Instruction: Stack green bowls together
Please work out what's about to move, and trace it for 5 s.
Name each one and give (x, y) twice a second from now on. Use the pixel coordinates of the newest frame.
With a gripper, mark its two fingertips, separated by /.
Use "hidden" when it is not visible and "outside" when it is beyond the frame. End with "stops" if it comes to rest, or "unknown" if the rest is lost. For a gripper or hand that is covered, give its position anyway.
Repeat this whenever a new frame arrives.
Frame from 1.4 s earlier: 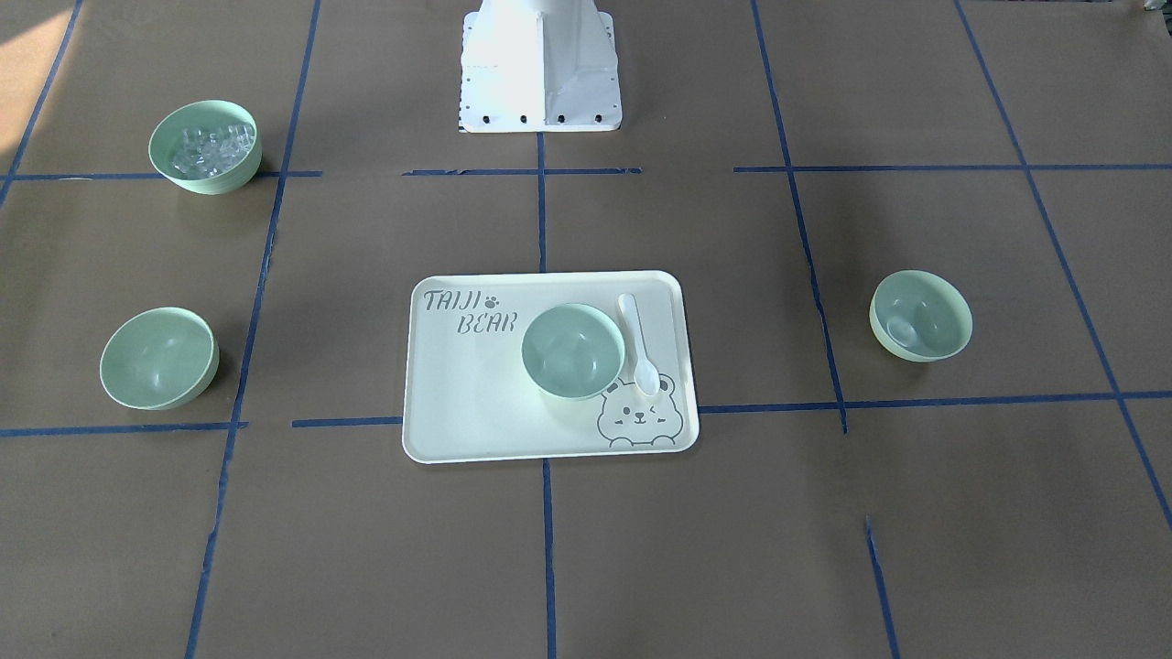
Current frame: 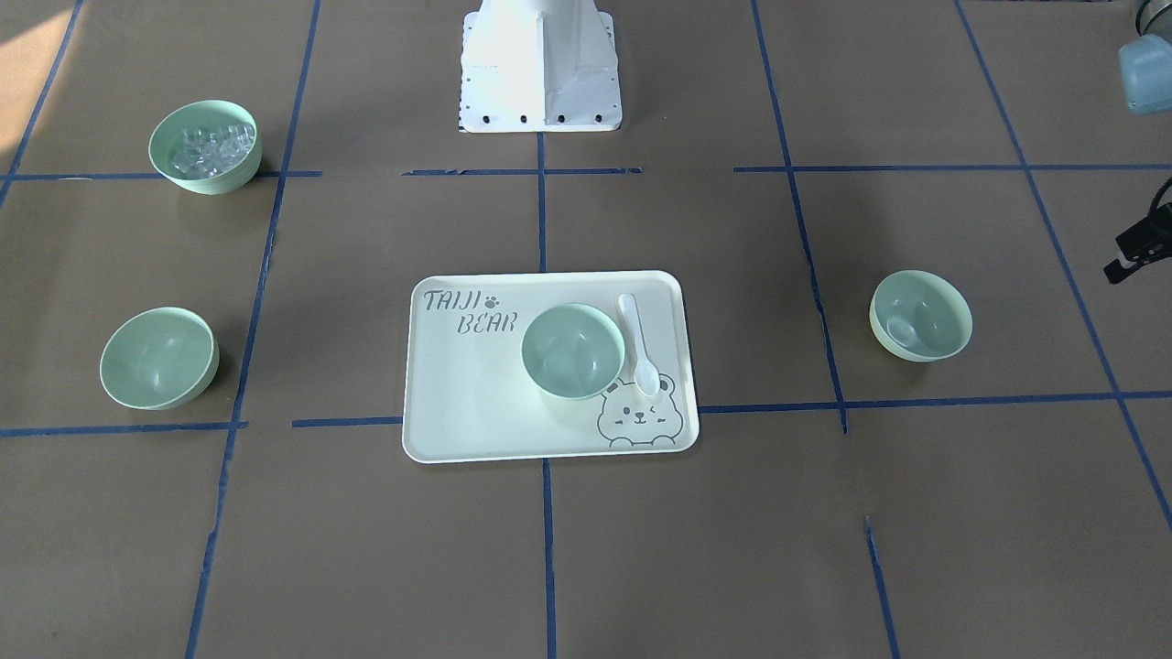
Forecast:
empty green bowl: (919, 315) (919, 315) (919, 315) (919, 315) (912, 308) (904, 301) (880, 306) (828, 312) (767, 317) (706, 322) (658, 326)
robot's left gripper: outside/(1112, 277) (1072, 285)/(1013, 283) (1008, 289)/(953, 291) (983, 308)/(933, 312) (955, 316)/(940, 317) (941, 304)/(938, 304) (922, 302)/(919, 302) (897, 308)/(894, 308) (858, 314)/(855, 315) (743, 310)/(741, 311) (650, 311)/(647, 312)
robot's right gripper: outside outside outside outside outside (33, 321)/outside (122, 346)/(56, 349) (152, 351)/(92, 355) (139, 353)/(130, 353) (126, 354)/(122, 354) (120, 360)/(117, 360)

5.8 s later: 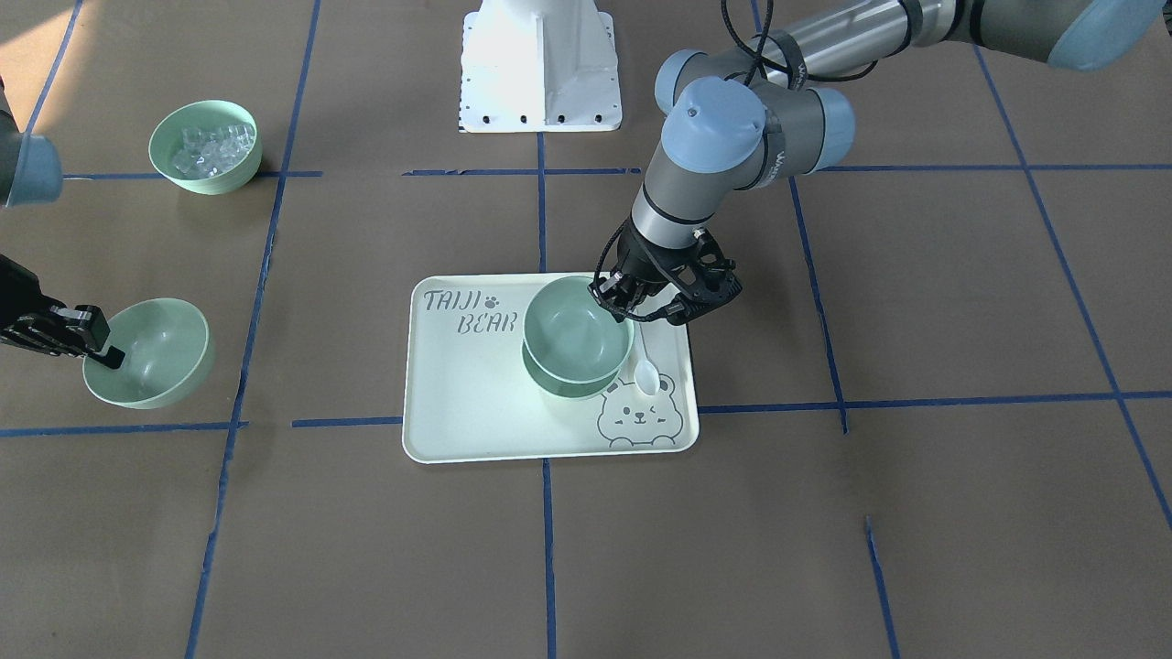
empty green bowl: (146, 353) (147, 353) (160, 353) (285, 344) (409, 336) (502, 328) (543, 318) (565, 318) (568, 328) (571, 338) (571, 341)
robot's left gripper: (620, 315)/(617, 316) (619, 319)/(615, 321) (641, 311)/(592, 329) (700, 313)/(639, 329) (810, 320)/(744, 330) (898, 320)/(830, 325) (938, 322)/(869, 326) stops
robot's right gripper: (120, 363)/(117, 363) (120, 363)/(117, 363) (123, 365)/(120, 365) (202, 374)/(198, 374) (367, 357)/(364, 358) (478, 333)/(474, 334) (512, 324)/(508, 324) (524, 329)/(520, 329) (526, 333)/(523, 333) (539, 334)/(512, 335) (549, 329)/(482, 333)

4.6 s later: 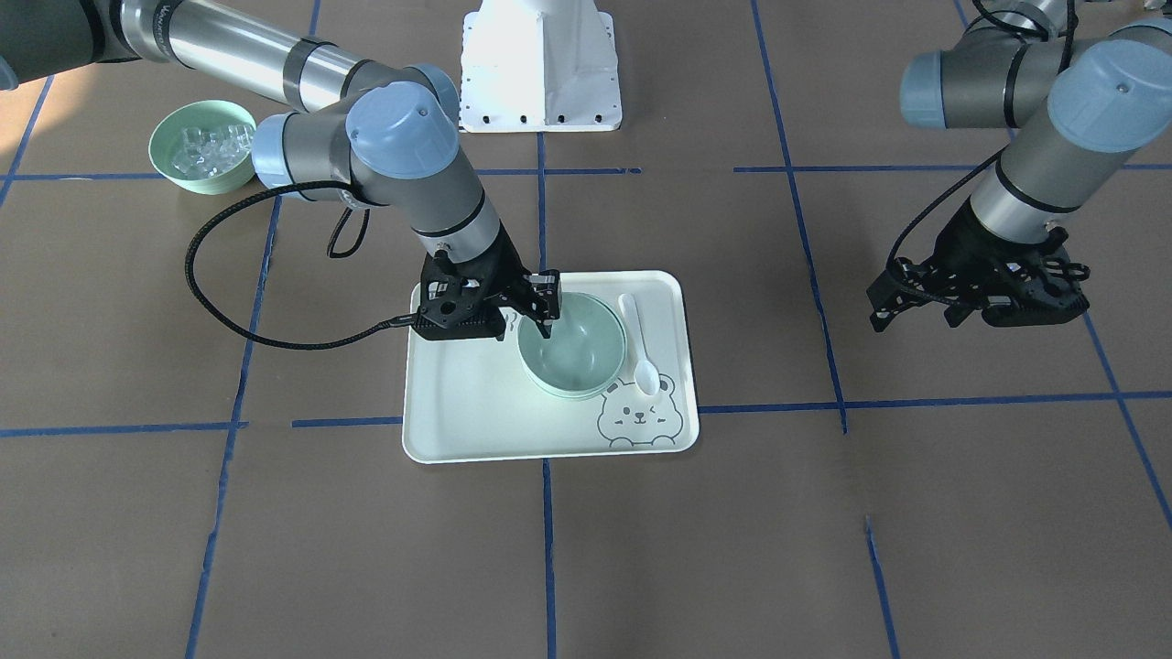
robot's left gripper: (944, 322)/(876, 326) (946, 323)/(878, 326) (996, 314)/(926, 315) (1138, 288)/(1064, 280) outside/(1167, 252) outside stops
robot's right gripper: (544, 333)/(507, 335) (535, 327)/(468, 331) (407, 292)/(335, 301) (188, 285)/(110, 302) outside outside outside outside stops

